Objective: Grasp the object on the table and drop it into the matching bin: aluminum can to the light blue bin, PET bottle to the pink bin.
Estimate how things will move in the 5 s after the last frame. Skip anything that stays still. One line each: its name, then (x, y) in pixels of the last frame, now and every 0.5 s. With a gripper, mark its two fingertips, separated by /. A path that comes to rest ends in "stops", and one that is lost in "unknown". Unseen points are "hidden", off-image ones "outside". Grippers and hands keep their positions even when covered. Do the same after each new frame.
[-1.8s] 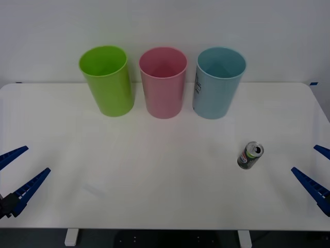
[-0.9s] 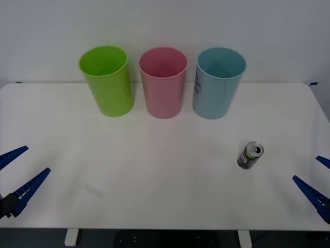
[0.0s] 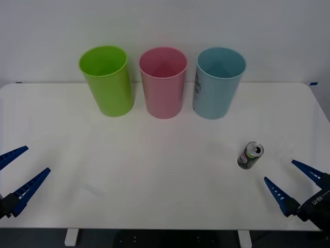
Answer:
black Pepsi can: (250, 156) (250, 156) (250, 156) (250, 156) (250, 156) (250, 155) (251, 148) (253, 131) (255, 111) (259, 84) (262, 56)
robot's right gripper: (267, 178)/(292, 162) (253, 172)/(277, 158) (242, 164)/(265, 152) (233, 158)/(256, 147) (235, 156)/(253, 147) (243, 152)/(245, 151) (243, 143)/(245, 142) (244, 126)/(245, 125) (245, 105)/(246, 104) (250, 79)/(251, 78) (251, 54)/(252, 53)

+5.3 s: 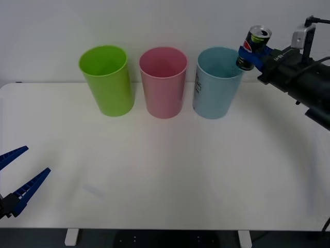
black Pepsi can: (253, 48) (240, 44) (228, 40) (225, 41) hidden hidden hidden hidden hidden hidden hidden
robot's right gripper: (244, 45)/(245, 45) (228, 41)/(230, 40) (220, 36)/(221, 36) (216, 37)/(222, 35) (207, 41)/(233, 30) (215, 50)/(240, 38) (224, 76)/(248, 60) (237, 105)/(260, 87) (253, 131)/(278, 112) (269, 152)/(293, 132) (279, 163)/(303, 142)

